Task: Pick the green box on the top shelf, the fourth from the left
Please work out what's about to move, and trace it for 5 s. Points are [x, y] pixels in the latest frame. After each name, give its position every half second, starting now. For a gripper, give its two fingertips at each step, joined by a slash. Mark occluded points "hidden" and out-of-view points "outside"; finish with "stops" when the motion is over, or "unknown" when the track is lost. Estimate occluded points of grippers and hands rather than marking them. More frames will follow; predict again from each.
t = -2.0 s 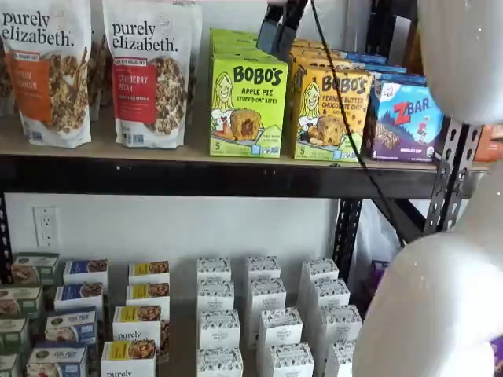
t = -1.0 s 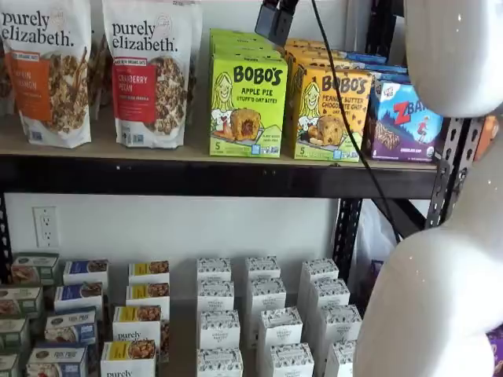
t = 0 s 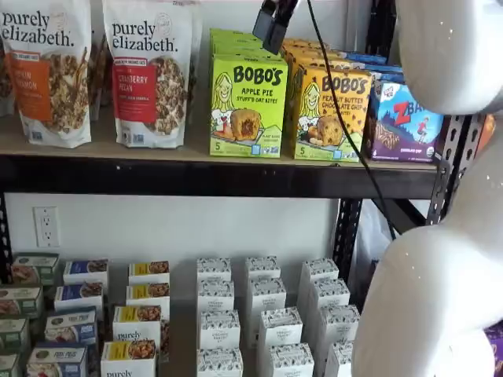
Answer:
black two-finger gripper: [270, 52]/[259, 38] [271, 59]/[261, 43] [272, 67]/[262, 51] [273, 72]/[263, 56] [273, 78]/[263, 61] [272, 84]/[262, 65] [270, 87]/[262, 67] [269, 89]/[261, 68] [269, 90]/[261, 69] [269, 90]/[261, 71] [268, 91]/[262, 75]

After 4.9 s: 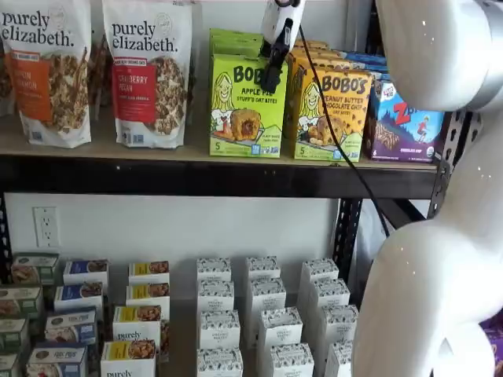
green Bobo's apple pie box: [248, 106] [248, 106] [248, 105] [248, 105] [248, 104] [249, 103] [254, 97] [257, 93] [266, 93] [280, 103] [295, 117]
black two-finger gripper: [268, 91]/[262, 74] [267, 92]/[263, 78] [267, 93]/[263, 81] [267, 92]/[263, 81] [267, 92]/[263, 81] [268, 90]/[264, 79] [273, 81]/[269, 70] [278, 77]/[273, 66] [287, 76]/[282, 65] [303, 85]/[296, 74] [318, 99]/[311, 87]

